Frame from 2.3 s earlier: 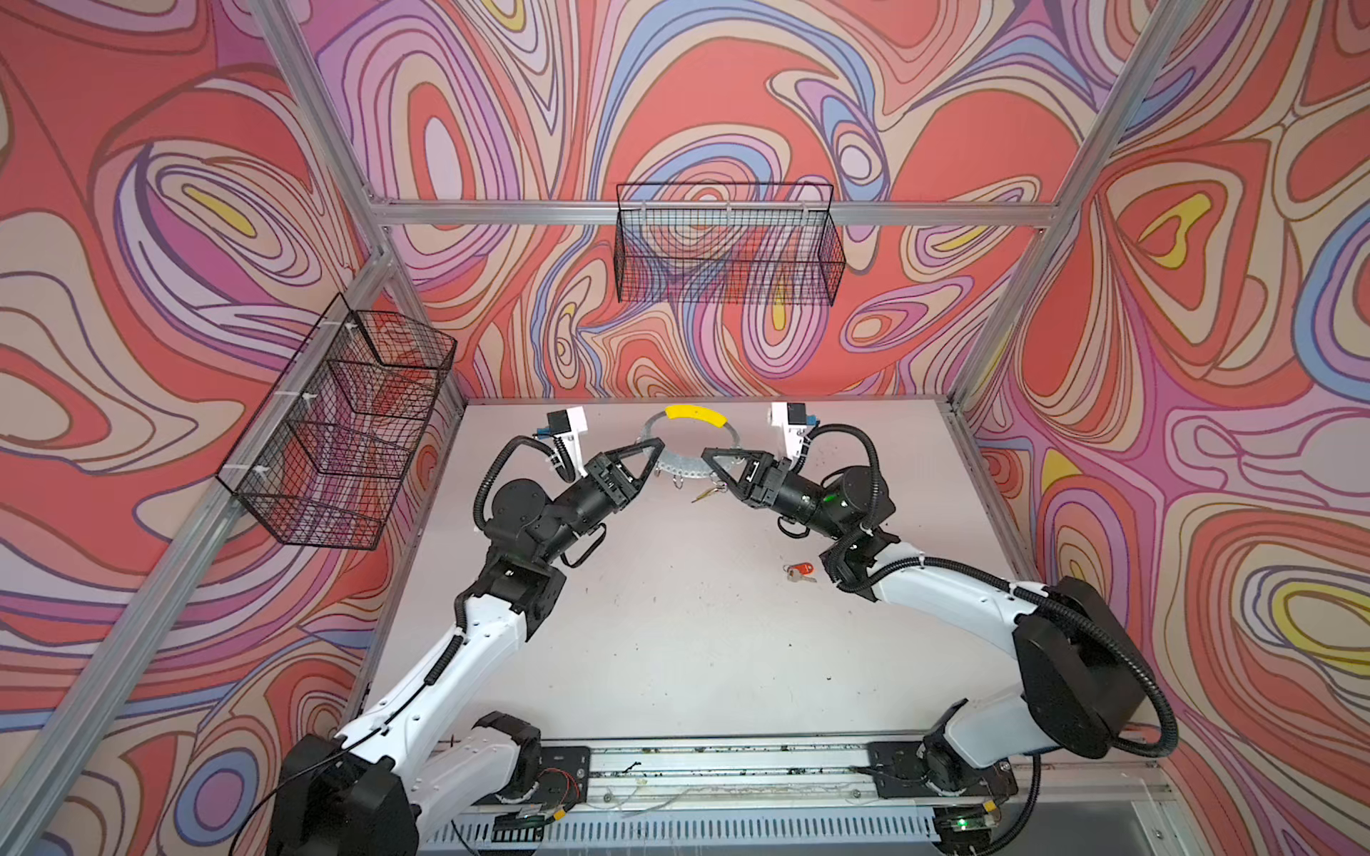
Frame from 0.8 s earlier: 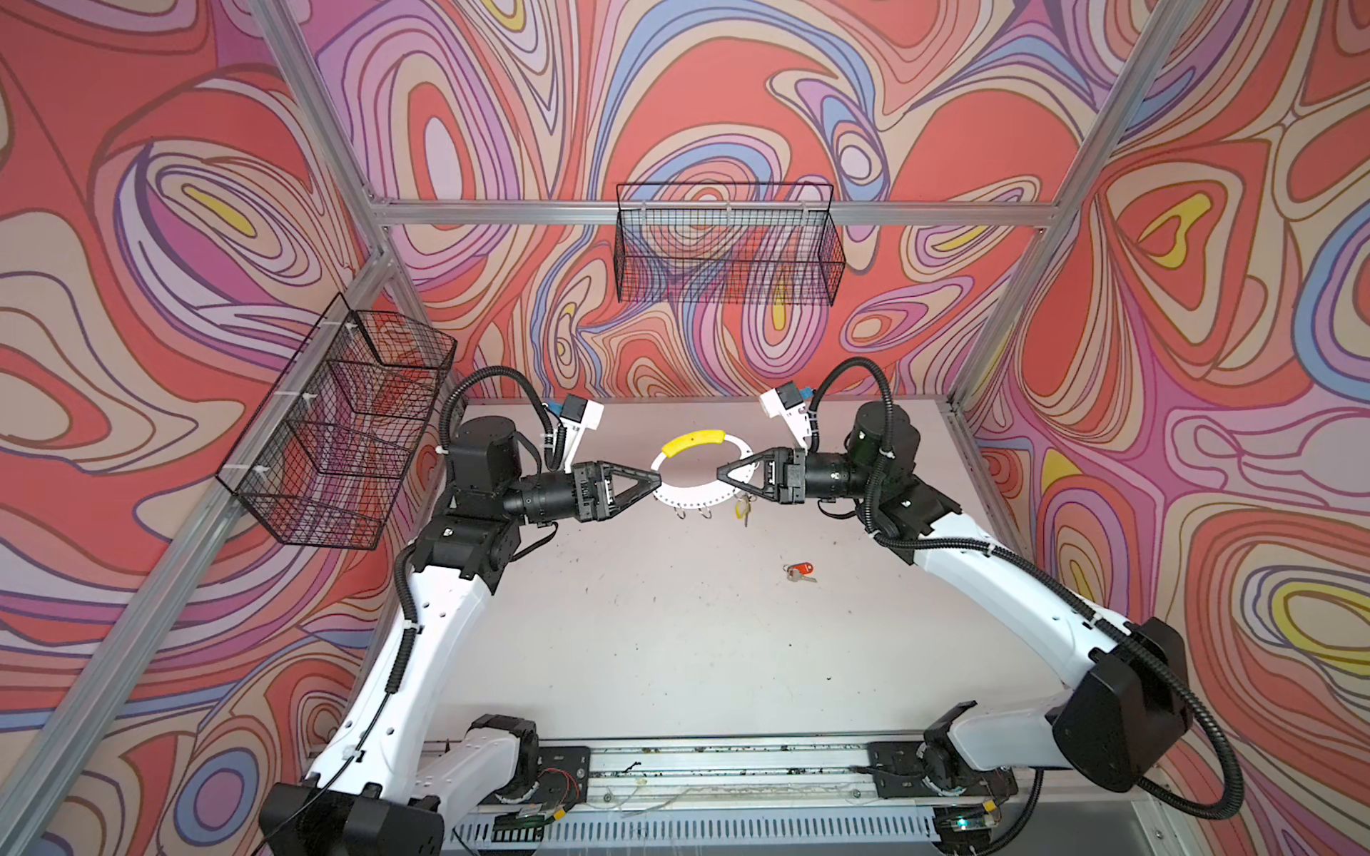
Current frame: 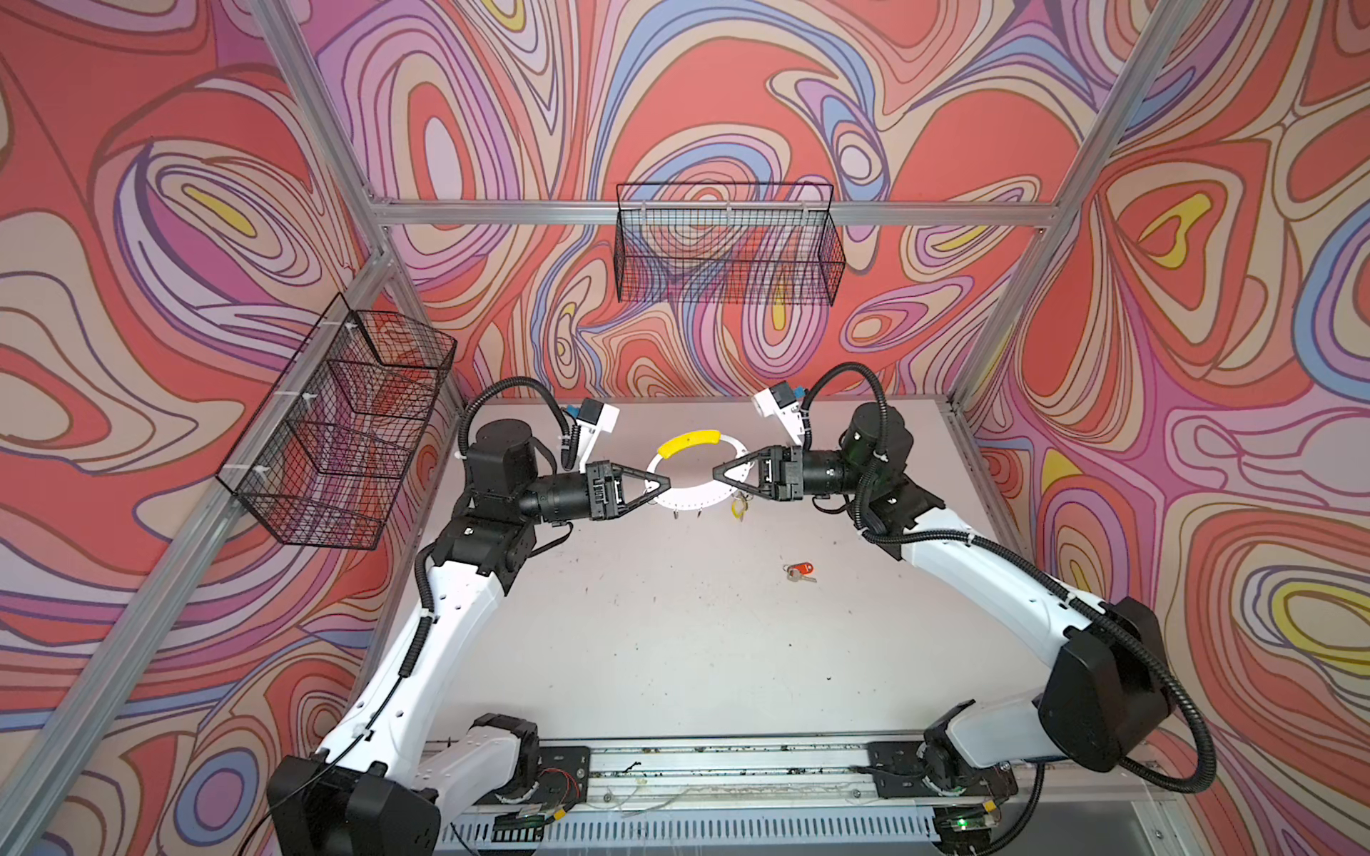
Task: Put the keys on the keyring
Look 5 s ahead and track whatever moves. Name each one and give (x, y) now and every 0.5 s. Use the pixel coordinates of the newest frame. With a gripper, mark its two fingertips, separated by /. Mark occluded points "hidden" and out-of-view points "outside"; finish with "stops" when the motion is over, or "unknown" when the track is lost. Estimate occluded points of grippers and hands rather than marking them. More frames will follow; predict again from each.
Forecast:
large metal keyring with yellow sleeve: (698, 471) (696, 469) (687, 473) (684, 473) (683, 473) (683, 473) (682, 475) (681, 477) (670, 461) (689, 456) (686, 450)
key with red tag: (798, 571) (798, 571) (798, 571) (797, 571) (795, 571) hidden hidden hidden (772, 545) (747, 526) (717, 525)
key with yellow tag: (739, 509) (728, 501) (723, 503) (711, 511) (716, 511) (723, 514) (713, 510) (719, 518) (711, 498) (730, 494) (719, 485)
robot's right gripper: (713, 475)/(713, 475) (754, 457)/(759, 457) (803, 519)/(817, 518) (792, 568)/(800, 566) (788, 571)/(795, 570) (789, 573)/(795, 572) (789, 572)/(792, 572) (788, 572)/(788, 572) (779, 537)/(779, 537) (754, 522)/(754, 522) (709, 538)/(709, 538)

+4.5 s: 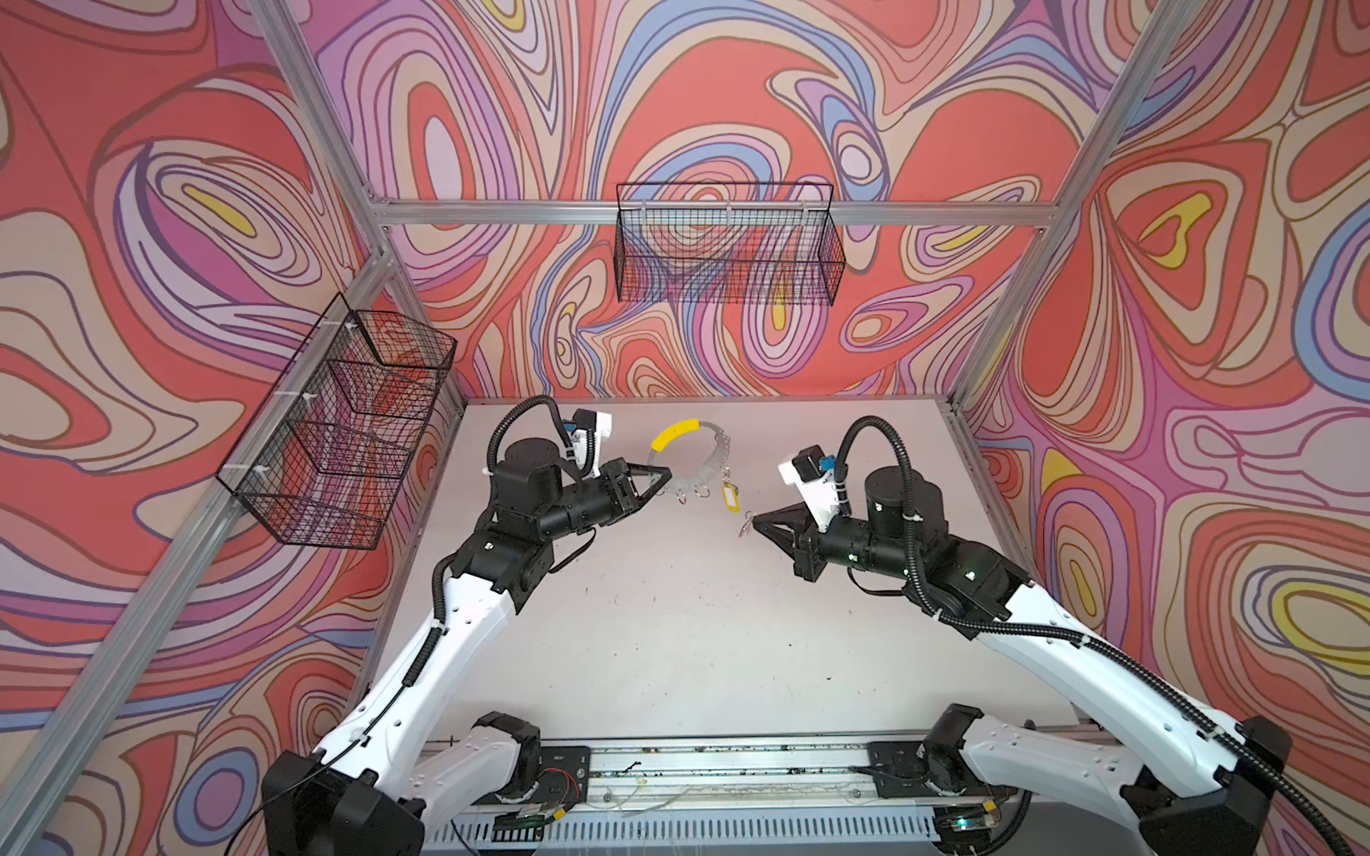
key with red tag: (747, 526) (717, 525) (686, 523) (675, 521) (676, 518) (676, 517) (676, 519) (679, 516) (672, 526) (670, 526) (674, 515)
key with yellow tag: (730, 494) (719, 485) (709, 475) (704, 473) (704, 477) stops
robot's right gripper: (754, 522)/(754, 522) (709, 538)/(709, 538) (681, 526)/(681, 526) (679, 506)/(679, 506) (681, 504)/(681, 504) (681, 510)/(681, 510) (680, 512)/(680, 512) (685, 508)/(685, 508) (677, 519)/(677, 519) (673, 521)/(673, 521) (681, 504)/(681, 504)

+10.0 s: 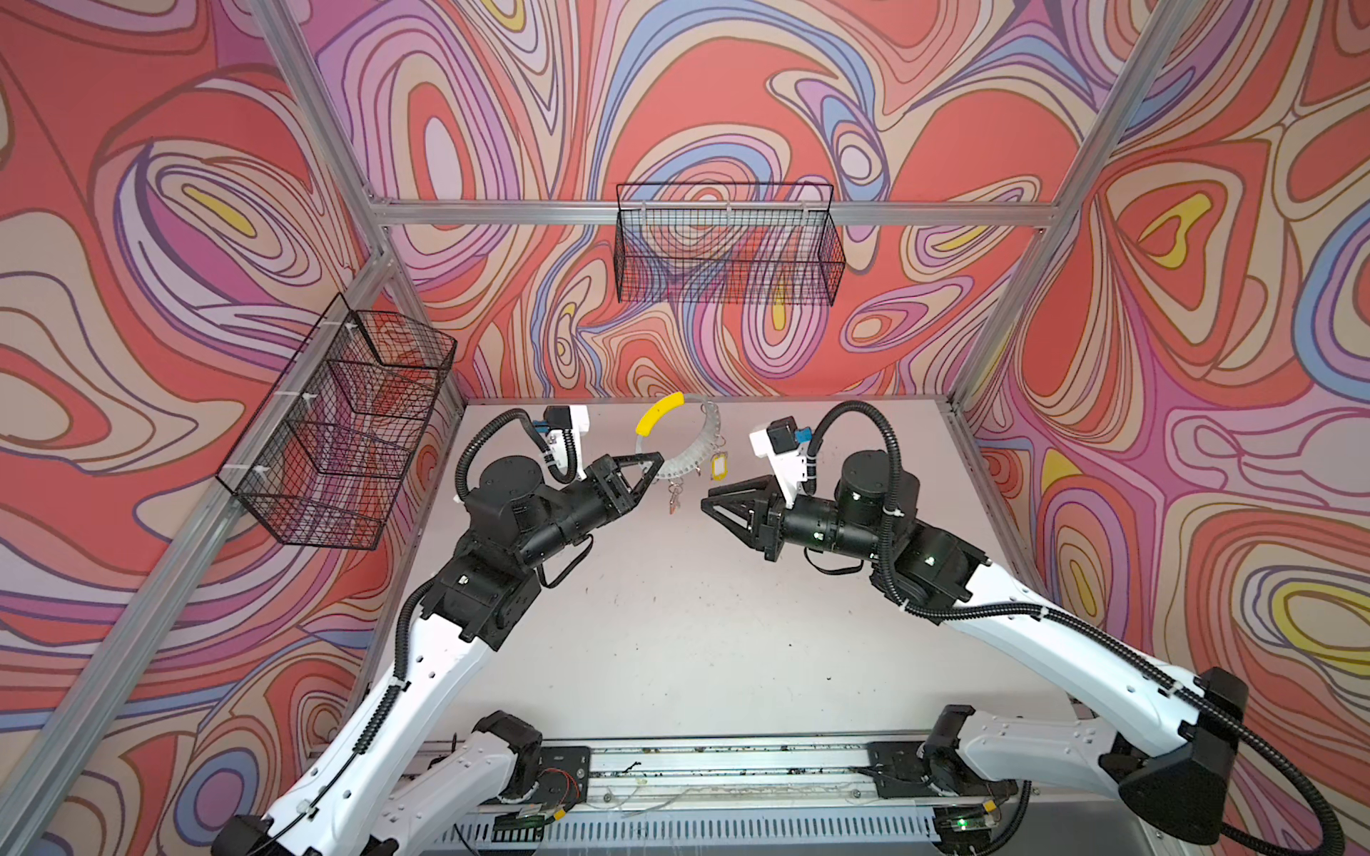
large metal keyring with yellow sleeve: (679, 437) (668, 430) (666, 430) (665, 430) (664, 430) (664, 433) (664, 437) (649, 492) (659, 516) (677, 539) (686, 537)
key with red tag: (674, 496) (666, 492) (666, 496) (663, 495) (660, 493) (662, 496) (666, 501) (668, 522) (683, 518) (700, 529) (701, 542)
key with yellow tag: (719, 462) (711, 454) (707, 454) (705, 454) (703, 454) (702, 457) (702, 460) (687, 537) (689, 522) (721, 546) (707, 564)
robot's left gripper: (660, 459)/(660, 459) (652, 451)/(653, 451) (651, 453)/(651, 452) (650, 454)/(651, 453) (649, 453)/(649, 453) (648, 454)/(648, 454) (649, 459)/(649, 459) (641, 476)/(655, 468) (644, 509)/(656, 503) (685, 551)/(700, 551) (692, 539)/(712, 545)
robot's right gripper: (701, 504)/(707, 497) (681, 493)/(686, 486) (674, 487)/(683, 478) (667, 479)/(675, 470) (664, 476)/(664, 475) (663, 476)/(663, 476) (665, 482)/(665, 482) (674, 490)/(674, 490) (684, 492)/(684, 492) (704, 508)/(704, 508) (702, 521)/(702, 521)

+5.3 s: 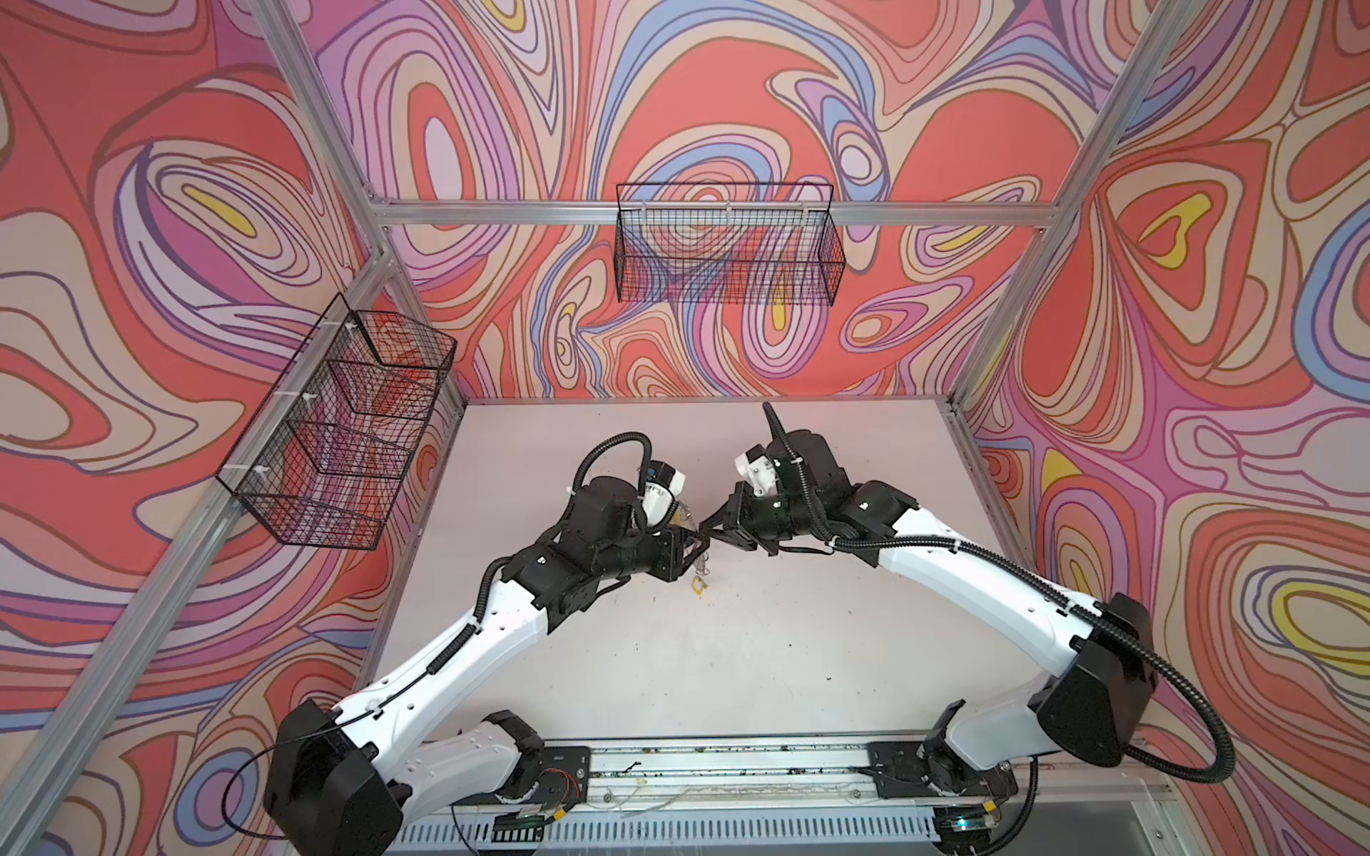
key with yellow tag: (700, 582) (704, 578) (700, 565) (720, 584) (727, 561) (730, 570) (727, 587) hidden hidden hidden hidden
robot's left gripper: (695, 538)/(708, 542) (697, 544)/(697, 544) (693, 547)/(694, 547) (674, 555)/(687, 560) (688, 552)/(700, 567) (696, 535)/(706, 548) (705, 528)/(715, 542) (703, 522)/(712, 533) (706, 527)/(707, 527) (704, 524)/(705, 525) (695, 519)/(696, 520)
robot's right gripper: (700, 528)/(700, 528) (702, 526)/(702, 526) (704, 531)/(704, 531) (704, 534)/(704, 534) (705, 528)/(705, 528) (712, 527)/(712, 527) (708, 528)/(708, 528) (707, 528)/(707, 528) (706, 526)/(706, 526) (702, 512)/(709, 520) (745, 486)/(757, 486)

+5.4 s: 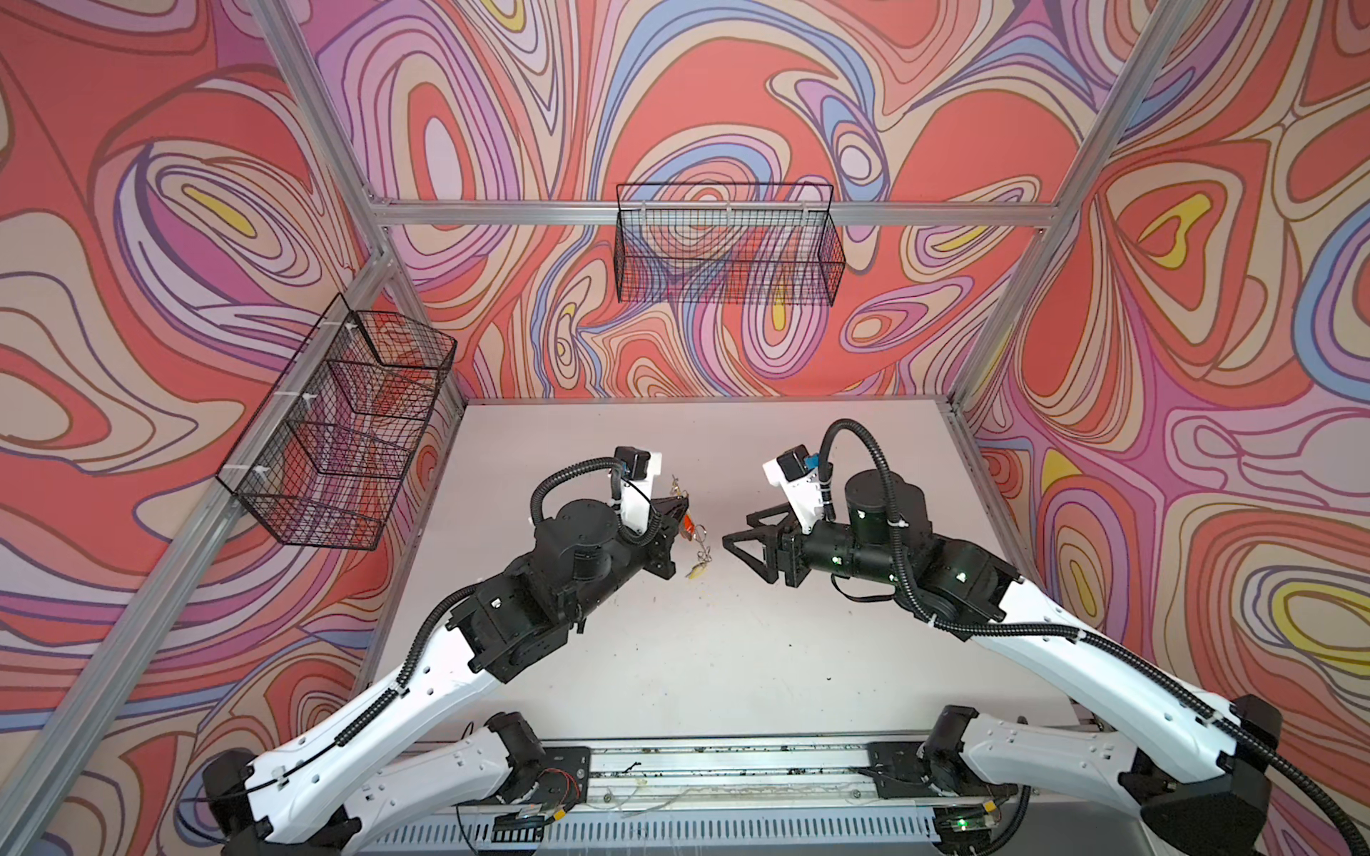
large metal keyring with yellow sleeve: (687, 522) (692, 518) (697, 514) (696, 514) (701, 518) (720, 531) (713, 534) (716, 538) (717, 545) (714, 538) (709, 528)
key with yellow tag: (698, 567) (711, 569) (725, 571) (720, 567) (722, 566) (746, 576) (741, 579) (746, 583) (752, 586) (753, 576) (752, 563)
robot's left gripper: (685, 500)/(686, 501) (702, 503)/(703, 503) (701, 497)/(702, 497) (701, 488)/(702, 488) (699, 483)/(708, 485) (685, 473)/(708, 478) (638, 490)/(673, 517) (660, 517)/(683, 548) (690, 542)/(690, 543) (684, 533)/(685, 534) (683, 528)/(684, 529)
robot's right gripper: (724, 540)/(747, 521) (690, 538)/(718, 506) (684, 528)/(710, 501) (688, 518)/(693, 511) (692, 511)/(698, 505) (706, 499)/(706, 499) (702, 511)/(702, 511) (708, 516)/(708, 515) (706, 517)/(706, 517) (707, 529)/(712, 492) (715, 518)/(725, 479)

